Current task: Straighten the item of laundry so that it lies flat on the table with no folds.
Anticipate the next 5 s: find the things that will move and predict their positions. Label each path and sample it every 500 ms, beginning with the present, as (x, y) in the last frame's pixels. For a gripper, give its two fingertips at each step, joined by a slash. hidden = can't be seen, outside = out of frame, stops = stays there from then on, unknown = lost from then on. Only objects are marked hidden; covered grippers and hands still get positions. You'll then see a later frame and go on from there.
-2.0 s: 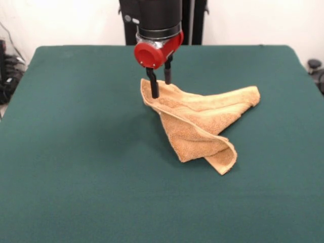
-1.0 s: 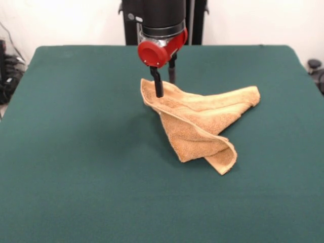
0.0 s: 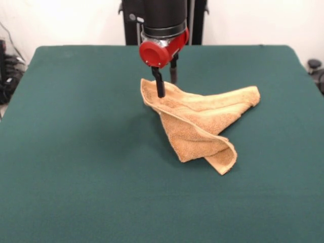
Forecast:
gripper: (174, 83)/(164, 93) (174, 83)/(165, 93) (169, 88)/(169, 88) (162, 87)/(162, 87) (166, 84)/(161, 90) (173, 82)/(163, 92) (174, 82)/(164, 92) (176, 79)/(166, 89) (178, 75)/(166, 84) (170, 76)/(151, 81) (143, 74)/(123, 74)

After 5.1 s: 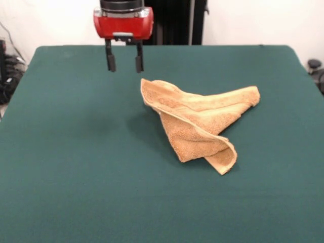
gripper: (138, 72)/(118, 71) (133, 63)/(115, 59) (136, 58)/(120, 53) (137, 57)/(121, 52) (143, 58)/(127, 53) (154, 54)/(138, 50) (157, 47)/(141, 42) (161, 52)/(144, 47) (165, 56)/(146, 51) (156, 56)/(136, 51) (150, 60)/(130, 53)

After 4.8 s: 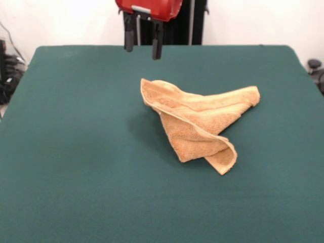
gripper: (152, 57)/(133, 50) (146, 63)/(126, 57) (135, 73)/(116, 66) (128, 92)/(111, 85) (148, 96)/(131, 90) (176, 96)/(157, 90) (180, 95)/(161, 89) (179, 95)/(160, 89) (171, 97)/(153, 91) (160, 102)/(144, 96) (160, 102)/(145, 96)

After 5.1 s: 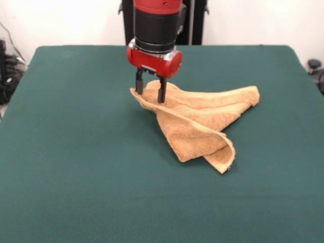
gripper: (156, 102)/(140, 95) (136, 96)/(122, 89) (132, 92)/(118, 85) (133, 92)/(119, 85) (136, 91)/(121, 85) (145, 94)/(129, 88) (146, 95)/(130, 89) (147, 99)/(132, 93) (153, 103)/(139, 98) stops

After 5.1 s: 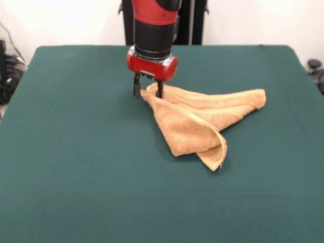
orange towel: (196, 119) (196, 118) (196, 118) (196, 119) (194, 119) (193, 117) (197, 118) (201, 116) (208, 111) (214, 109) (219, 108)
gripper: (154, 103)/(139, 98) (150, 101)/(143, 99) (146, 100)/(146, 100) (145, 100)/(145, 100) (140, 94)/(140, 94) (139, 88)/(139, 88) (160, 80)/(160, 80) (187, 69)/(187, 69) (212, 58)/(212, 58) (237, 50)/(237, 50) (251, 49)/(251, 49)

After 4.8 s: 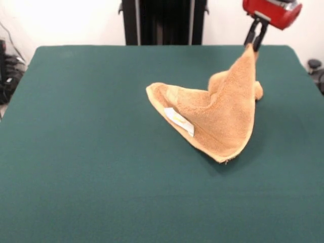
orange towel: (218, 108) (221, 105) (225, 101) (226, 105) (226, 108) (228, 112) (232, 116) (237, 119) (240, 122) (242, 125) (242, 128)
gripper: (248, 50)/(248, 50) (252, 44)/(252, 44) (254, 32)/(254, 32) (258, 43)/(258, 43) (274, 61)/(274, 61) (291, 93)/(291, 93) (299, 119)/(299, 119) (302, 144)/(302, 144) (312, 164)/(312, 164) (309, 177)/(309, 177) (305, 187)/(305, 187)

